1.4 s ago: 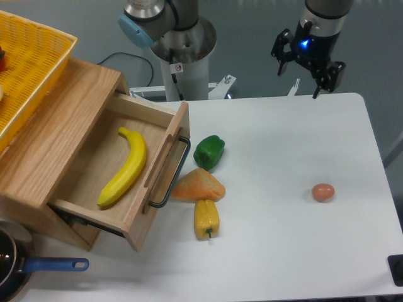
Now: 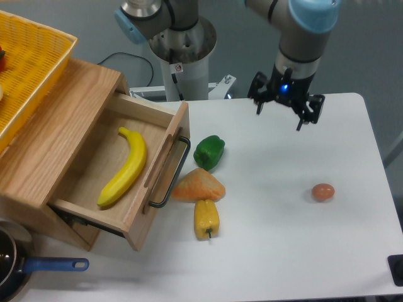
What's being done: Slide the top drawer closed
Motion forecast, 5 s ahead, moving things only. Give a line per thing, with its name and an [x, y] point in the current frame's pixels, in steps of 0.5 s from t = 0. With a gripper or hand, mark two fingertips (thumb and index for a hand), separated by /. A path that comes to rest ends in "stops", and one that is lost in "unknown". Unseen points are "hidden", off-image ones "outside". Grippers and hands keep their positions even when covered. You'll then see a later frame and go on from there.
wooden top drawer with black handle: [122, 169] [122, 169] [122, 169] [122, 169] [122, 169] [118, 167] [112, 165] [103, 161] [91, 158] [79, 153] [68, 150]
yellow banana: [126, 168] [126, 168] [126, 168] [126, 168] [126, 168] [122, 167] [117, 165] [107, 162] [96, 159] [85, 155] hidden
gripper: [295, 127]/[258, 111] [291, 146]/[251, 138] [266, 156]/[226, 150] [240, 165]/[200, 158] [233, 166]/[194, 159] [226, 167]/[187, 160] [218, 169]/[180, 161] [205, 169]/[167, 161] [194, 169]/[156, 161] [178, 167]/[140, 159] [164, 167]/[127, 158]

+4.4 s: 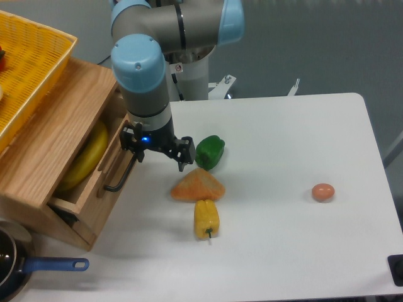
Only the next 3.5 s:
wooden top drawer with black handle: [81, 154] [69, 150] [65, 148] [61, 147] [57, 145] stops
human hand: outside outside outside outside outside outside [125, 301]/[111, 285] [118, 214]/[87, 177]
gripper: [180, 168]/[142, 159] [166, 167]/[128, 158] [157, 166]/[120, 157] [155, 165]/[117, 156] [153, 165]/[116, 155] [197, 166]/[159, 156] [261, 155]/[225, 139] [319, 121]/[288, 99]

